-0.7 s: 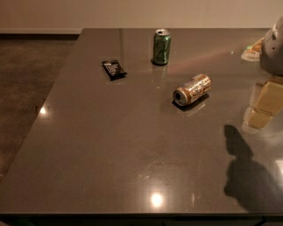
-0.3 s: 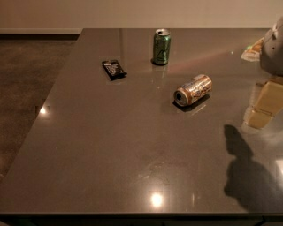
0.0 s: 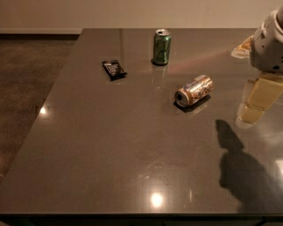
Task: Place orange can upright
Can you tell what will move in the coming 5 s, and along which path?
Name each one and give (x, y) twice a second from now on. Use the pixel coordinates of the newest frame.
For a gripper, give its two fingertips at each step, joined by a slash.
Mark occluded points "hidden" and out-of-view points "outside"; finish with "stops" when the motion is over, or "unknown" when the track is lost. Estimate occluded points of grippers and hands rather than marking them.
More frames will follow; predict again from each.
orange can: (194, 91) (195, 92) (195, 92) (194, 91) (195, 92) (195, 91) (194, 91) (195, 92) (196, 91) (197, 87) (196, 83)
robot gripper: (233, 55)/(242, 125) (210, 49)/(227, 112) (195, 47)/(219, 103) (185, 50)/(216, 99) (178, 58)/(216, 100) (174, 66)/(217, 104) (171, 74)/(219, 109) (176, 85)/(206, 107) (180, 86)/(200, 104) (180, 81)/(197, 99) (180, 74)/(194, 93)

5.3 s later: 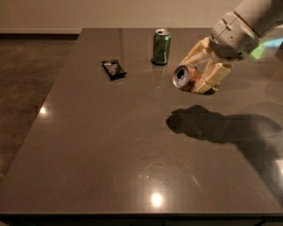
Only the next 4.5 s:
orange can: (195, 81) (192, 86) (181, 91) (167, 93) (157, 93) (151, 93) (148, 95) (145, 97) (145, 95) (144, 94)
robot gripper: (180, 69)/(193, 90) (179, 71)/(188, 96) (171, 74)/(177, 99) (161, 75)/(162, 100) (153, 75)/(151, 98) (149, 76)/(145, 97) (147, 78)/(143, 98) (145, 79)/(141, 99) stops

